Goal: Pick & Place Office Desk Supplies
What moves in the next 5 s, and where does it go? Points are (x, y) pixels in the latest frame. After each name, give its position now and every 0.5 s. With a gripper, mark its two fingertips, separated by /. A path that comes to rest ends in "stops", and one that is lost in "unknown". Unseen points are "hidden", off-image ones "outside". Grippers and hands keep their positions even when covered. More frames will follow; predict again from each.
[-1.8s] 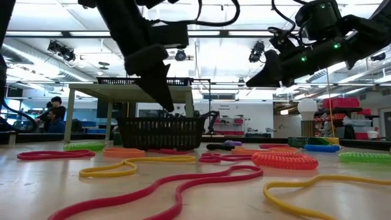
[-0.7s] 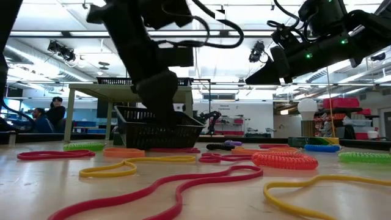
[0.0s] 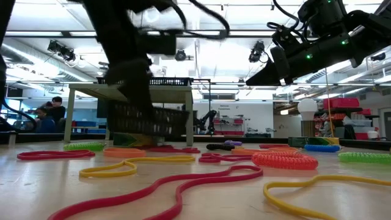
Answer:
black plastic basket: (147, 120) (140, 97) (133, 74) (130, 63) (128, 69) (130, 71) stops
robot's left gripper: (150, 113)/(150, 114) (126, 49)/(126, 49) (129, 47)/(128, 47) (130, 57)/(130, 57) (128, 65)/(127, 65) (131, 66)/(130, 66) stops

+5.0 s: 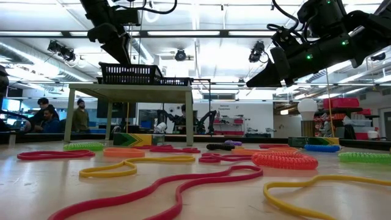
robot's left gripper: (131, 68)/(129, 68) (131, 67)/(129, 68) (131, 67)/(128, 68) (136, 45)/(135, 45) (154, 31)/(154, 31) (160, 19)/(159, 18) (170, 25)/(169, 24) (182, 13)/(182, 12) (188, 55)/(188, 54) (176, 106)/(176, 105) (177, 115)/(178, 114)

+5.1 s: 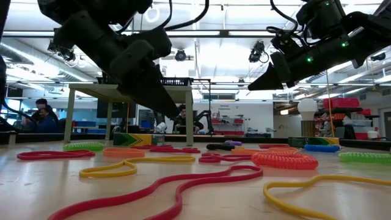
red rubber band: (174, 150) (174, 150) (174, 150) (177, 150) (180, 150) (176, 149) (166, 94) (164, 45) (158, 33) (154, 44) (145, 55)
robot's left gripper: (177, 116)/(179, 114) (196, 128)/(199, 129) (196, 136)/(199, 139) (194, 140)/(197, 145) (194, 152)/(196, 157) (177, 148)/(177, 148) (171, 75)/(171, 75) (166, 16)/(166, 16) (158, 22)/(158, 22) (154, 32)/(155, 32) (149, 42)/(149, 42)

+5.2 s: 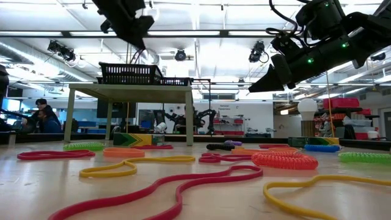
red rubber band: (141, 59) (144, 61) (153, 58) (157, 53) (166, 58) (169, 69) (171, 75) (169, 73) hidden hidden hidden
robot's left gripper: (143, 50)/(143, 50) (142, 54)/(142, 54) (155, 50)/(155, 49) (160, 40)/(161, 40) (170, 42)/(170, 42) (176, 63)/(177, 62) (168, 67)/(174, 68) (161, 59)/(168, 64) (166, 61)/(174, 63) (157, 71)/(168, 70) (166, 52)/(169, 50)

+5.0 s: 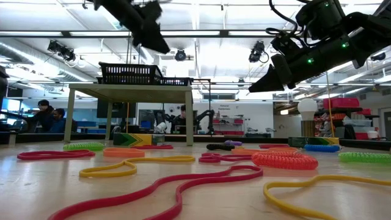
robot's left gripper: (166, 52)/(169, 50) (148, 45)/(148, 44) (140, 45)/(139, 43) (143, 46)/(142, 44) (149, 27)/(149, 26) (148, 18)/(148, 17) outside (176, 38)/(176, 38) stops

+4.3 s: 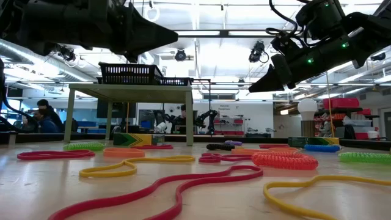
blue spiral band: (322, 149) (322, 149) (322, 149) (322, 149) (322, 149) (322, 149) (322, 149) (317, 148) (311, 148) (310, 148) (316, 148)
robot's right gripper: (249, 90)/(249, 90) (249, 90)/(249, 90) (248, 88)/(248, 88) (267, 109)/(268, 110) (309, 121)/(311, 122) (309, 128)/(316, 130) (312, 142)/(318, 140) (310, 148)/(311, 148) (303, 140)/(304, 140) (307, 141)/(307, 140) (312, 151)/(311, 149)

